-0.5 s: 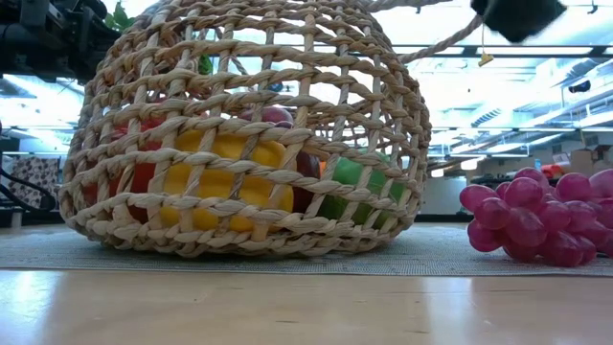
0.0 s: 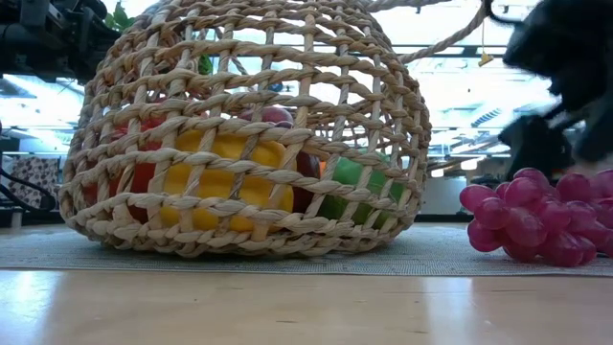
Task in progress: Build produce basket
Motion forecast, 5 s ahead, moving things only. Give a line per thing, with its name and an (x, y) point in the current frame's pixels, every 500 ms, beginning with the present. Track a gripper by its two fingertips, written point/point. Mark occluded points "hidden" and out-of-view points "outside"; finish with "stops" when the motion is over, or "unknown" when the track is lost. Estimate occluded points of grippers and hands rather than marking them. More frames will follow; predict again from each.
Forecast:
purple grape bunch: (546, 218) (535, 214) (525, 211) hidden hidden hidden hidden (262, 62) (246, 101) (220, 120) (198, 134)
right gripper: (512, 182)/(578, 158) (496, 199)/(560, 194) (479, 216)/(542, 230) outside outside outside outside (253, 50)/(280, 39) (278, 56)/(312, 38) (354, 33)/(394, 17) (420, 20)/(463, 1)

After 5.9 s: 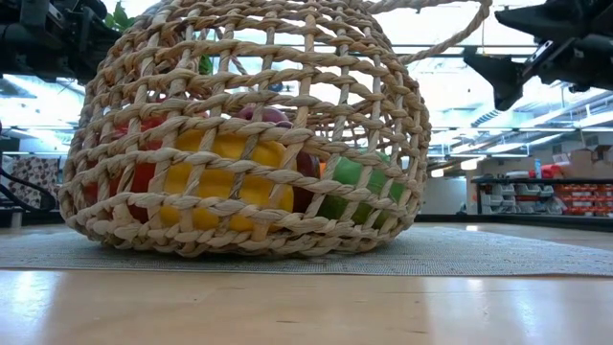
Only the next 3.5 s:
right gripper: (464, 58)/(495, 14) (462, 62)/(491, 18) (461, 66)/(487, 22) stops

